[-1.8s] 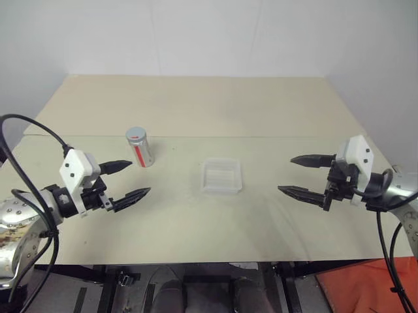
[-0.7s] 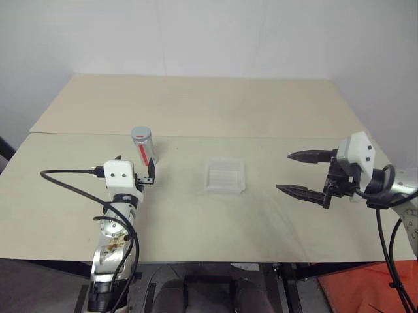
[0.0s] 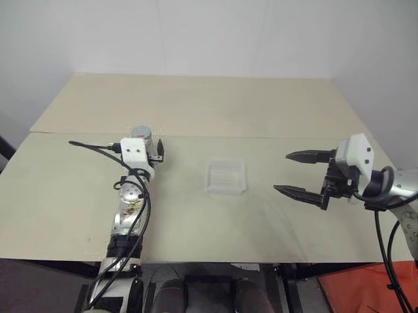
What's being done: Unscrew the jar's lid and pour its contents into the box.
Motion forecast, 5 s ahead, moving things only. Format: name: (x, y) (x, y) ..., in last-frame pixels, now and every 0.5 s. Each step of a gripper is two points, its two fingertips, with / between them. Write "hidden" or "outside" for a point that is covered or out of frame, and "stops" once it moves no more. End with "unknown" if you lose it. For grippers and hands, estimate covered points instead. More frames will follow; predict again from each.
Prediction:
silver jar with red stripe: (146, 147) (150, 145) (192, 142) (216, 145) (220, 148) (216, 157) (211, 167) (209, 162) (207, 155) stops
gray lid with red mark: (142, 133) (148, 130) (191, 126) (216, 128) (221, 131) (217, 140) (213, 149) (210, 145) (206, 138) stops
left gripper: (131, 138)/(160, 138) (139, 138)/(157, 139) (190, 136)/(199, 144) (217, 138)/(222, 151) (220, 141)/(226, 154) (216, 148)/(222, 164) (212, 155)/(216, 174) (210, 153)/(214, 169) (207, 149)/(213, 162) stops
right gripper: (285, 156)/(273, 186) (282, 156)/(270, 187) (245, 131)/(231, 161) (224, 117)/(207, 143) (217, 117)/(203, 137) (207, 128)/(205, 150) (198, 136)/(206, 166) (201, 126)/(199, 157) (205, 111)/(189, 136) (205, 112)/(187, 134) (205, 118)/(186, 140)

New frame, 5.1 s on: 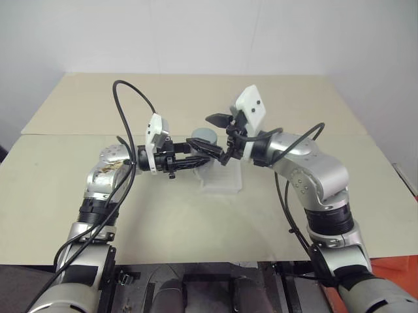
silver jar with red stripe: (204, 154) (202, 156) (198, 154) (203, 150) (201, 150) (198, 151) (196, 152) (200, 148) (198, 148) (193, 148) (194, 147)
gray lid with red mark: (204, 138) (203, 139) (198, 136) (203, 132) (201, 132) (198, 133) (195, 134) (200, 130) (197, 129) (193, 129) (194, 129)
left gripper: (205, 147)/(211, 160) (202, 148)/(208, 161) (198, 146)/(205, 159) (204, 142)/(210, 155) (202, 143)/(208, 155) (199, 143)/(205, 156) (197, 144)/(204, 156) (201, 141)/(208, 154) (199, 140)/(205, 153) (195, 140)/(201, 153) (195, 140)/(202, 152)
right gripper: (205, 119)/(185, 140) (212, 122)/(194, 145) (243, 111)/(222, 130) (213, 113)/(195, 136) (205, 115)/(188, 138) (220, 111)/(202, 132) (227, 105)/(210, 129) (200, 107)/(182, 131) (205, 109)/(187, 132) (217, 111)/(200, 134) (218, 110)/(202, 136)

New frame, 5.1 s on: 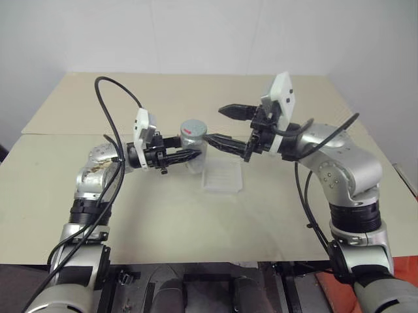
silver jar with red stripe: (194, 147) (198, 146) (197, 146) (197, 153) (196, 161) (193, 157) (193, 147) (208, 131) (216, 136) (225, 140) (210, 141)
gray lid with red mark: (194, 129) (197, 128) (197, 128) (200, 118) (204, 106) (257, 129) (274, 174) (277, 175) stops
left gripper: (195, 140)/(202, 152) (199, 139)/(206, 151) (199, 139)/(205, 151) (198, 145)/(204, 157) (197, 153)/(203, 165) (193, 149)/(199, 161) (194, 138)/(201, 151) (206, 122)/(216, 137) (221, 133)/(224, 143) (235, 144)/(232, 149) (214, 140)/(218, 145)
right gripper: (218, 110)/(202, 137) (201, 114)/(185, 138) (202, 116)/(186, 138) (204, 108)/(189, 128) (205, 98)/(193, 115) (259, 122)/(245, 131) (277, 162)/(261, 170) (283, 150)/(265, 167) (286, 143)/(267, 161) (288, 136)/(268, 156) (282, 138)/(264, 159)

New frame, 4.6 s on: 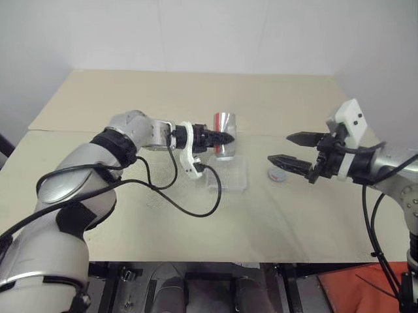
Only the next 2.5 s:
silver jar with red stripe: (225, 136) (207, 142) (189, 148) (181, 154) stops
left gripper: (235, 139)/(232, 144) (209, 141)/(214, 145) (182, 143)/(197, 147) (165, 149)/(183, 157) (148, 155)/(167, 172) (134, 161)/(150, 186)
right gripper: (286, 138)/(267, 158) (280, 138)/(263, 159) (275, 139)/(258, 160) (273, 142)/(258, 162) (275, 147)/(260, 167) (278, 152)/(263, 173)

